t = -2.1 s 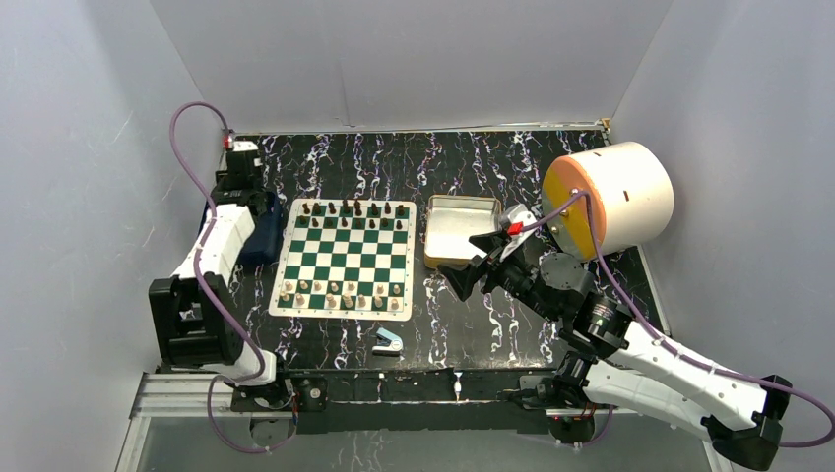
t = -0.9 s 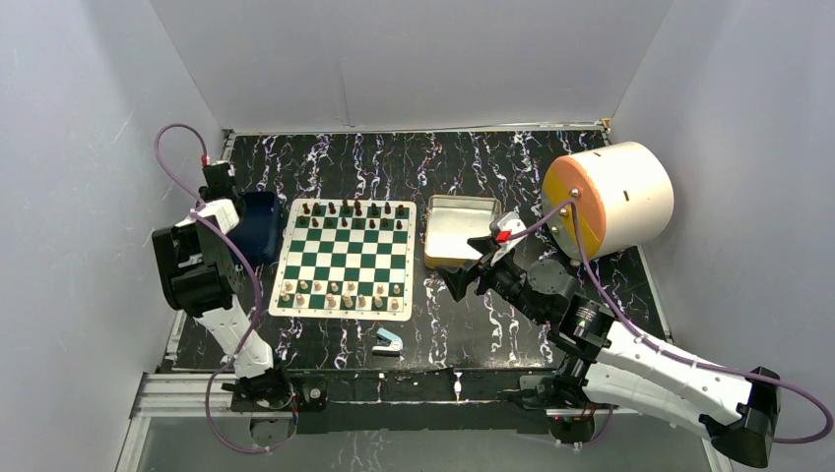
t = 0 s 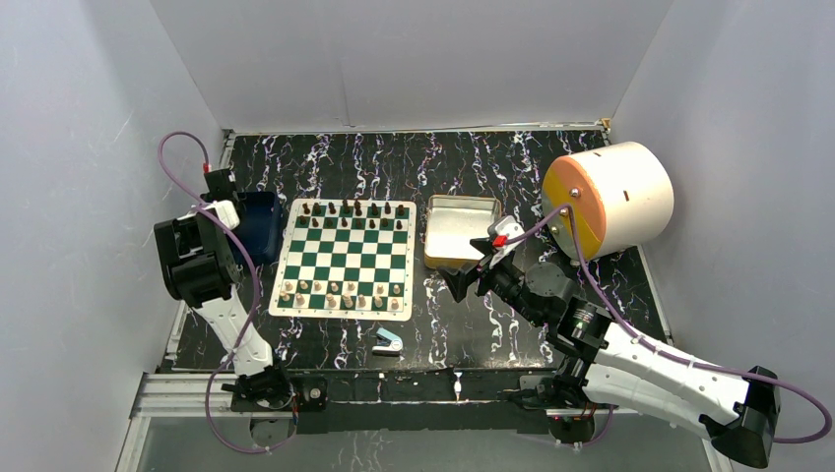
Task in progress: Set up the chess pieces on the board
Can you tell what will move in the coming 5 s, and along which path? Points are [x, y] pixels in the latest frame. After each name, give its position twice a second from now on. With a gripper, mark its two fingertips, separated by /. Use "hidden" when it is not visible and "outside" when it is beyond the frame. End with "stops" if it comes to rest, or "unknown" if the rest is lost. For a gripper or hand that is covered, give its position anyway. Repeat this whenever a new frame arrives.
robot's left gripper: [209, 232]/[219, 231] [223, 227]/[228, 226] [212, 231]/[221, 230] [209, 229]/[218, 229] [220, 227]/[224, 227] [208, 224]/[218, 224] [204, 222]/[211, 222] [214, 224]/[216, 224] [229, 221]/[231, 221] [235, 225]/[237, 225] [233, 243]/[242, 239]

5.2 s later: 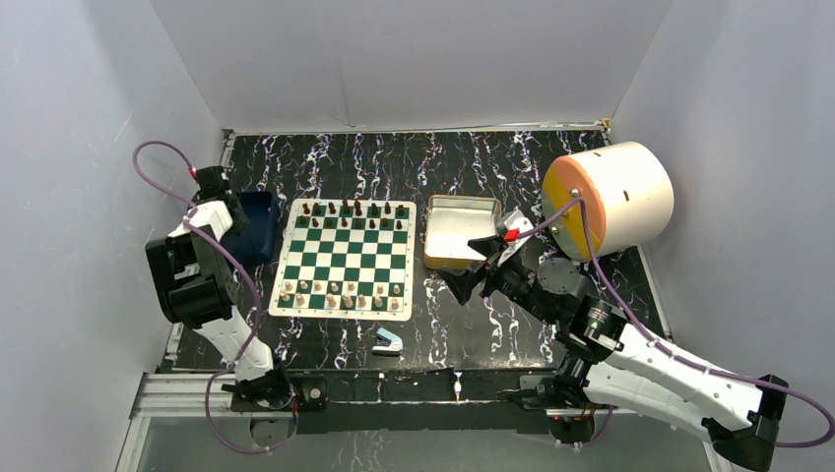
light wooden chess piece: hidden hidden hidden hidden [327, 185] [395, 226] [429, 263] hidden hidden hidden [419, 238]
robot's left gripper: [225, 232]/[237, 228] [226, 226]/[238, 221] [236, 228]/[238, 227] [240, 186]/[242, 185] [328, 191]/[329, 191] [390, 228]/[392, 228] [427, 267]/[428, 268] [427, 274]/[428, 275] [427, 276]/[427, 276] [416, 247]/[423, 253] [392, 212]/[404, 218]
robot's right gripper: [438, 267]/[468, 242] [435, 266]/[464, 240] [435, 264]/[465, 240] [437, 264]/[469, 241] [443, 265]/[472, 231] [433, 278]/[446, 242] [433, 286]/[433, 259] [428, 274]/[427, 256] [424, 275]/[423, 266] [420, 258]/[421, 250] [417, 236]/[421, 229]

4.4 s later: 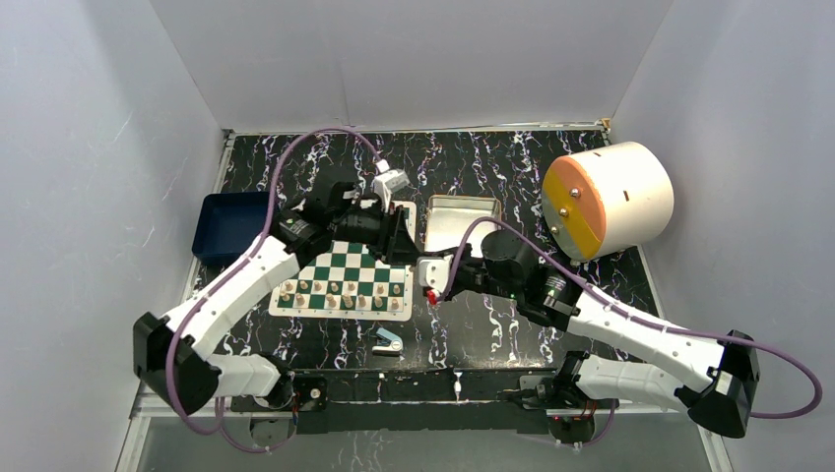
light wooden chess piece: hidden [420, 239] [415, 233] [416, 233] [416, 232] [401, 235] [355, 235] hidden hidden hidden hidden
robot's left gripper: [421, 257]/[426, 261] [391, 213]/[403, 219] [407, 219]/[417, 222] [408, 224]/[415, 226] [412, 226]/[414, 226] [398, 225]/[401, 225] [344, 228]/[347, 228] [311, 270]/[314, 269] [308, 286]/[311, 285] [313, 289]/[316, 287] [312, 292]/[315, 291]
robot's right gripper: [420, 263]/[420, 255] [418, 239]/[422, 231] [412, 235]/[417, 228] [412, 234]/[417, 228] [411, 233]/[416, 227] [410, 250]/[438, 216] [430, 253]/[460, 221] [432, 261]/[461, 228] stops

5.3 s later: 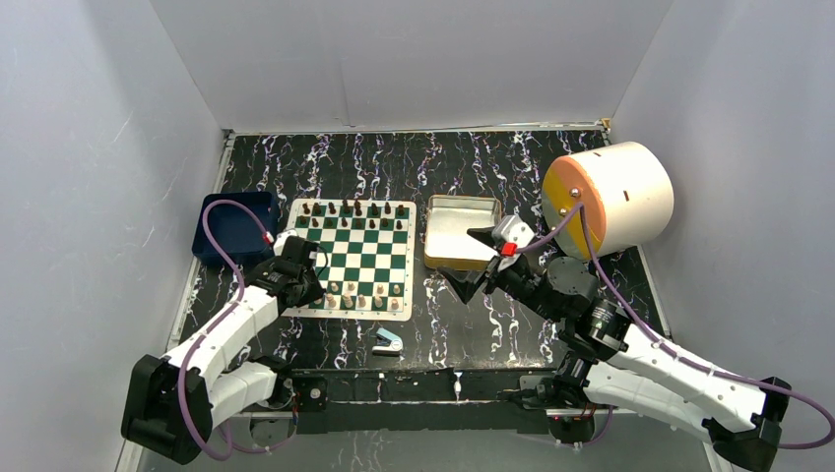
robot's left gripper: [312, 294]/[315, 292] [311, 296]/[317, 293] [306, 262]/[318, 257] [252, 228]/[264, 223] [259, 238]/[273, 232] [256, 212]/[265, 206] [244, 199]/[248, 195] [256, 200]/[259, 196] [263, 206]/[266, 203] [265, 210]/[269, 205] [269, 212]/[274, 206]
robot's right gripper: [438, 265]/[467, 231] [439, 267]/[467, 232] [438, 267]/[466, 233] [438, 259]/[468, 226] [431, 255]/[462, 222] stops

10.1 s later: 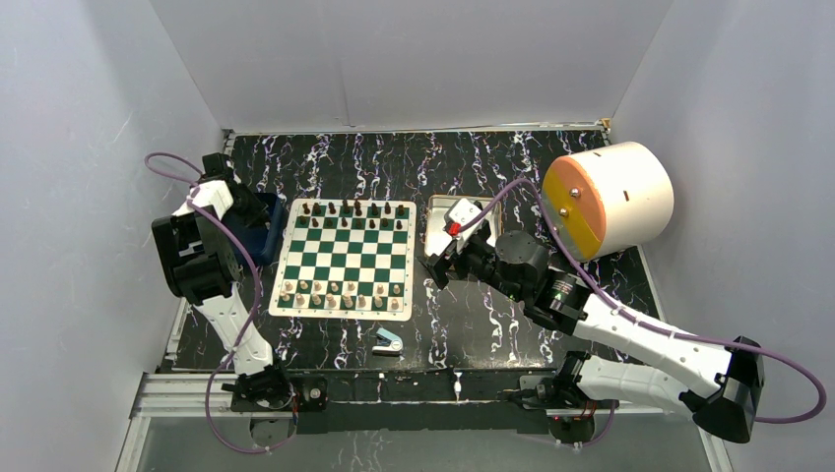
robot's left gripper: [266, 222]/[267, 220] [258, 223]/[260, 221] [255, 225]/[261, 221] [256, 226]/[261, 223] [260, 226]/[264, 224] [259, 225]/[262, 224] [257, 219]/[261, 217] [258, 223]/[264, 220] [259, 228]/[264, 226] [260, 227]/[262, 226] [252, 210]/[255, 209]

